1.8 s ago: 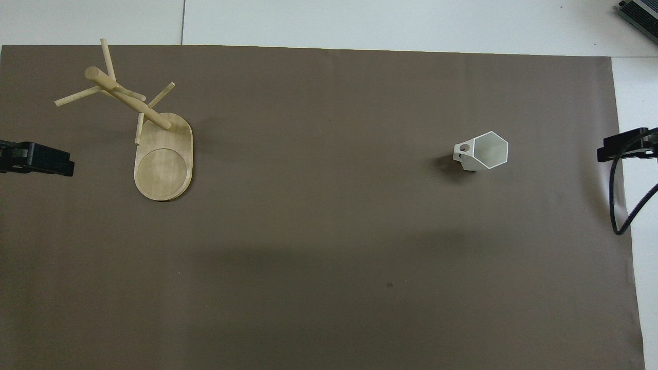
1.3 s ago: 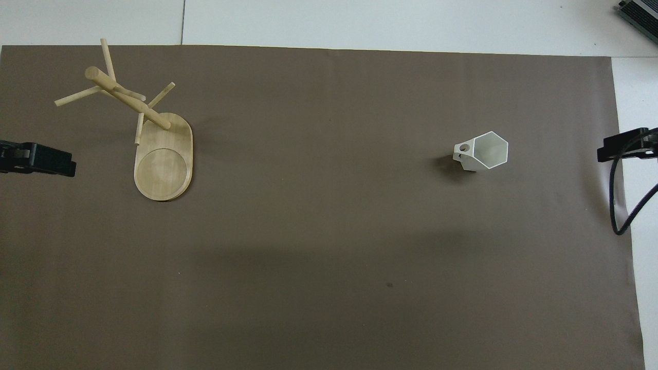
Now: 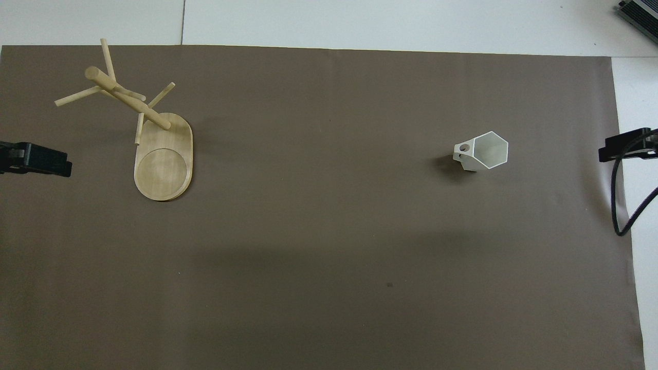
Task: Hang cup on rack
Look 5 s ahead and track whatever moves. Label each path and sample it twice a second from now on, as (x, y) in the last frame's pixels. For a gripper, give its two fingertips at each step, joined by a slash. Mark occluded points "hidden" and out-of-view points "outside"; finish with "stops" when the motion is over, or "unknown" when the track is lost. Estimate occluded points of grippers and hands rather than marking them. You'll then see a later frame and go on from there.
robot's left gripper: (66, 168)/(2, 165) (66, 168)/(3, 165) (70, 169)/(7, 166) (76, 169)/(13, 171) (85, 180)/(23, 183) (83, 181)/(21, 184) (83, 181)/(21, 184) (86, 182)/(26, 186) (93, 178)/(33, 191) (101, 180)/(41, 194) (102, 183)/(43, 199)
robot's right gripper: outside/(604, 155) outside/(603, 155) (657, 157)/(601, 155) (655, 157)/(599, 156) (655, 157)/(599, 156) outside/(609, 150) (653, 146)/(599, 144) (571, 146)/(529, 143) (538, 142)/(500, 139) (534, 149)/(497, 146) (532, 153)/(495, 146)

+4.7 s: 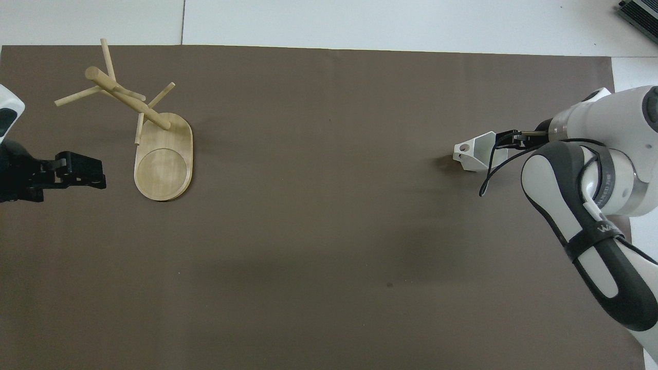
white hexagonal cup: (482, 152) (482, 152) (482, 152) (482, 152) (482, 150) (482, 149) (469, 146) (418, 126) (325, 118) (279, 127) (268, 133)
robot's left gripper: (102, 181)/(42, 196) (103, 186)/(43, 202) (114, 197)/(58, 218) (121, 203)/(67, 228) (123, 200)/(70, 227) (133, 198)/(85, 232) (171, 190)/(138, 238) (192, 161)/(182, 219) (208, 142)/(208, 202) (216, 127)/(220, 180) (216, 107)/(225, 159)
robot's right gripper: (533, 151)/(496, 147) (532, 154)/(495, 146) (528, 154)/(492, 145) (524, 153)/(490, 145) (511, 151)/(498, 148) (507, 151)/(502, 149) (492, 144)/(490, 144) (427, 121)/(426, 121) (344, 120)/(343, 119) (305, 133)/(304, 132) (299, 137)/(297, 136)

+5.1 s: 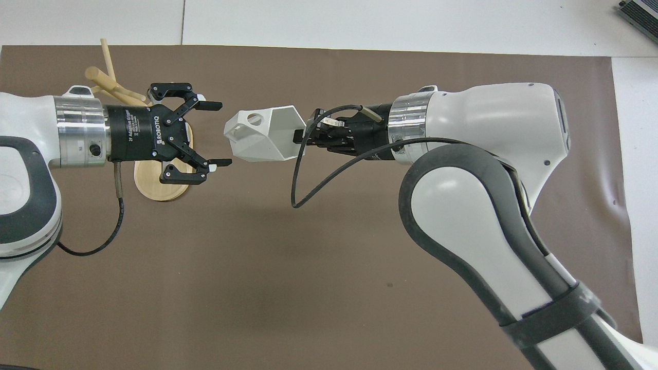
white hexagonal cup: (266, 134) (263, 136) (264, 135) (265, 133) (266, 137) (268, 138) (258, 136) (231, 123) (224, 121) (208, 119) (185, 117)
robot's left gripper: (220, 107)/(229, 158) (235, 108)/(243, 159) (240, 111)/(248, 161) (246, 120)/(251, 158) (248, 121)/(251, 159) (248, 126)/(252, 163) (234, 129)/(241, 163) (203, 127)/(220, 151) (194, 130)/(214, 150) (175, 127)/(197, 145) (157, 131)/(179, 148)
robot's right gripper: (298, 137)/(297, 137) (295, 139)/(293, 138) (294, 139)/(293, 138) (297, 136)/(296, 135) (300, 140)/(289, 134) (325, 140)/(296, 122) (461, 144)/(425, 129) (540, 156)/(489, 158) (606, 151)/(552, 155) (629, 152)/(575, 155) (649, 161)/(591, 164)

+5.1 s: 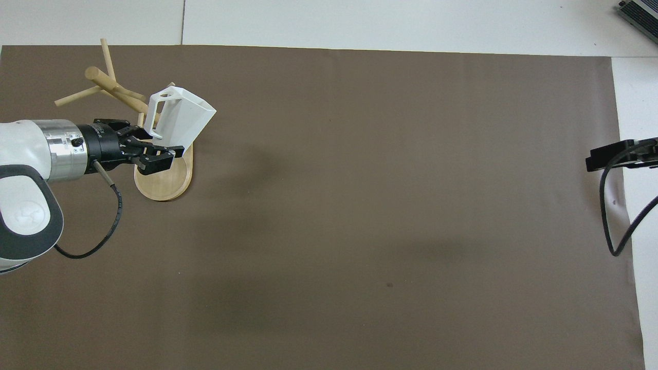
white hexagonal cup: (181, 117) (170, 108) (164, 105) (162, 104) (159, 102) (152, 100) stops
robot's left gripper: (155, 131)/(178, 148) (146, 122)/(171, 136) (143, 120)/(168, 134) (142, 120)/(167, 133) (137, 118)/(163, 128) (132, 120)/(159, 127) (129, 121)/(156, 126) (119, 119)/(157, 127) (103, 120)/(142, 136) (96, 131)/(133, 157) (85, 137)/(111, 179)

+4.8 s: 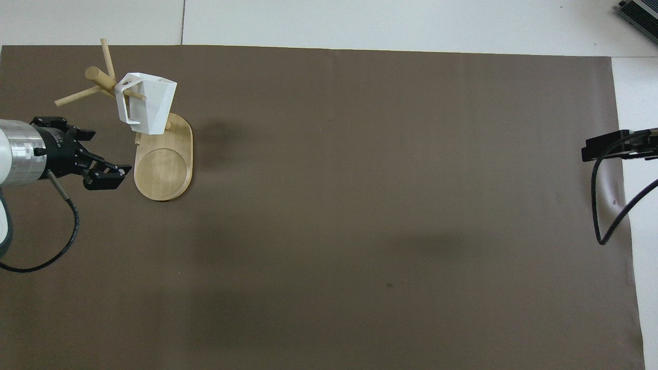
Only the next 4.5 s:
robot's left gripper: (87, 136)/(118, 173) (76, 134)/(92, 184) (70, 130)/(55, 181) (65, 146)/(18, 176) (51, 162)/outside (59, 166)/outside (59, 166)/outside (50, 159)/outside (65, 161)/(4, 163) (63, 161)/(2, 163)

